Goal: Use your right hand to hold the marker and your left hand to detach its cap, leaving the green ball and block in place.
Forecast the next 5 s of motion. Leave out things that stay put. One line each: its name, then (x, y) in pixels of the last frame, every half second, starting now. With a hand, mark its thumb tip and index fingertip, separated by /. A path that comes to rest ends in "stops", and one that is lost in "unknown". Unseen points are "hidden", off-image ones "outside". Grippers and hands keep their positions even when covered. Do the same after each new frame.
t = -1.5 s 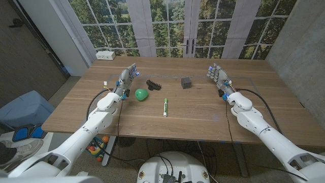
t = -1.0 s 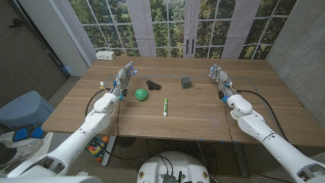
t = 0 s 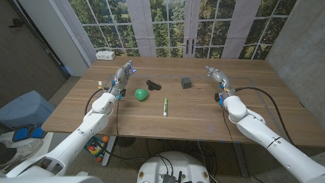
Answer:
right robot hand: (210, 71)/(207, 67) (204, 71)/(204, 68) (198, 72)/(202, 69) (193, 74)/(199, 70) (188, 78)/(195, 72) (183, 83)/(190, 75) (178, 87)/(184, 78) (175, 91)/(181, 82) (171, 96)/(178, 86) (169, 101)/(176, 90) (168, 103)/(175, 93)

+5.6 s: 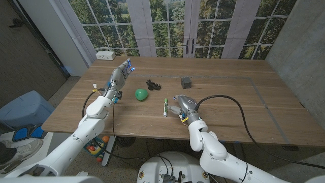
white and green marker: (165, 108) (165, 108) (165, 108) (166, 108) (170, 106) (175, 104) (179, 102) (181, 100) (181, 91) (181, 86) (181, 82)
green marker cap: (166, 100) (166, 100) (166, 100) (166, 100) (167, 99) (170, 98) (173, 97) (175, 95) (174, 85) (174, 81) (173, 78)
left robot hand: (127, 63)/(129, 59) (126, 63)/(129, 59) (125, 63)/(128, 60) (124, 64)/(127, 60) (124, 64)/(127, 60) (125, 63)/(128, 59) (126, 62)/(129, 58) (126, 62)/(129, 58) (129, 62)/(132, 57) (136, 62)/(138, 58) (142, 64)/(144, 58)
right robot hand: (166, 106)/(174, 98) (164, 109)/(171, 100) (163, 111)/(169, 101) (163, 112)/(168, 102) (168, 111)/(171, 103) (175, 108)/(177, 102) (179, 105)/(182, 100) (181, 103)/(183, 99) (183, 95)/(184, 90) (184, 90)/(185, 85) (183, 86)/(184, 81)

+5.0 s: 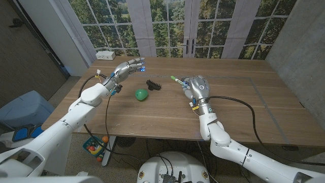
white and green marker: (181, 82) (179, 80) (176, 78) (172, 77) (169, 76) (166, 74) (166, 74) (166, 73) (165, 72) (169, 70) (170, 70)
green marker cap: (173, 78) (171, 75) (168, 73) (164, 72) (161, 72) (158, 71) (157, 71) (157, 71) (156, 70) (153, 66) (153, 66)
left robot hand: (142, 64)/(144, 58) (145, 65)/(148, 59) (149, 66)/(151, 59) (151, 68)/(154, 60) (153, 69)/(156, 62) (154, 70)/(157, 63) (155, 71)/(158, 65) (156, 71)/(158, 68) (155, 70)/(157, 67) (152, 67)/(153, 64) (152, 67)/(154, 64)
right robot hand: (183, 86)/(184, 81) (182, 84)/(183, 79) (179, 82)/(181, 77) (176, 81)/(178, 76) (173, 80)/(175, 75) (170, 78)/(172, 74) (169, 78)/(171, 73) (169, 77)/(170, 72) (169, 76)/(170, 71) (172, 74)/(173, 70) (173, 74)/(174, 70)

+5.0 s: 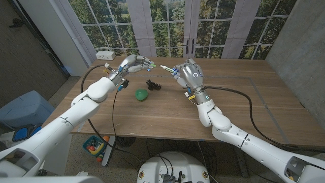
white and green marker: (170, 70) (175, 71) (179, 75) (183, 82) (184, 87) (184, 93) (185, 97) (186, 99) stops
green marker cap: (153, 66) (154, 68) (156, 74) (158, 81) (158, 86) (158, 90) (158, 93) (157, 95) (156, 97) (156, 100) (156, 102)
left robot hand: (152, 67)/(154, 64) (154, 70)/(155, 66) (155, 76)/(157, 72) (156, 83)/(158, 79) (157, 87)/(159, 84) (157, 91)/(159, 88) (157, 94)/(159, 91) (157, 96)/(159, 93) (157, 98)/(159, 93) (158, 99)/(160, 90) (158, 96)/(160, 84)
right robot hand: (173, 74)/(174, 70) (178, 75)/(179, 70) (182, 79)/(183, 75) (185, 86)/(187, 81) (186, 91)/(188, 86) (187, 96)/(189, 91) (187, 100)/(190, 94) (188, 102)/(190, 96) (188, 103)/(190, 97) (188, 103)/(191, 96) (187, 99)/(190, 92)

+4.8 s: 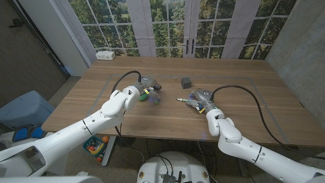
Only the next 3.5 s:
left robot hand: (158, 100)/(160, 87) (158, 90)/(159, 79) (158, 80)/(157, 70) (157, 70)/(155, 62) (149, 63)/(149, 55) (143, 60)/(143, 53) (138, 58)/(139, 52) (133, 58)/(134, 52)
right robot hand: (186, 103)/(190, 95) (187, 94)/(191, 88) (188, 86)/(192, 82) (189, 78)/(193, 75) (196, 74)/(196, 71) (201, 72)/(201, 68) (204, 74)/(206, 66) (207, 75)/(210, 66)

